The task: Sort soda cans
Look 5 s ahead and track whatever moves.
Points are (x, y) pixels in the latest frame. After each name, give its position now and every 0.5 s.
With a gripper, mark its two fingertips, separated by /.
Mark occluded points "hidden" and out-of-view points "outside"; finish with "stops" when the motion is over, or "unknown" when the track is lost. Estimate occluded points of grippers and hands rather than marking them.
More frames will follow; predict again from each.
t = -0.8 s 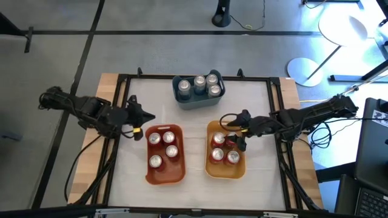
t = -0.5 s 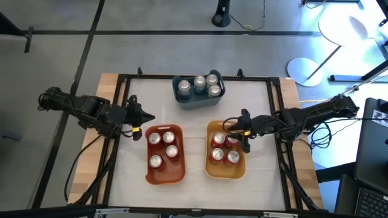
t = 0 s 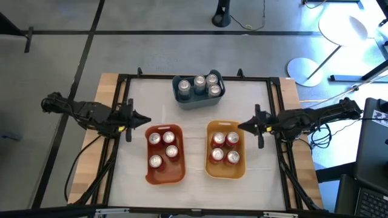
robot's left gripper: (152, 120)/(152, 120) (151, 122)/(151, 122) (146, 127)/(146, 127) (150, 125)/(150, 125) (153, 124)/(153, 125) stops
robot's right gripper: (237, 128)/(237, 127) (241, 127)/(241, 127) (244, 134)/(244, 133) (243, 131)/(243, 131) (240, 124)/(240, 124) (243, 121)/(243, 121) stops

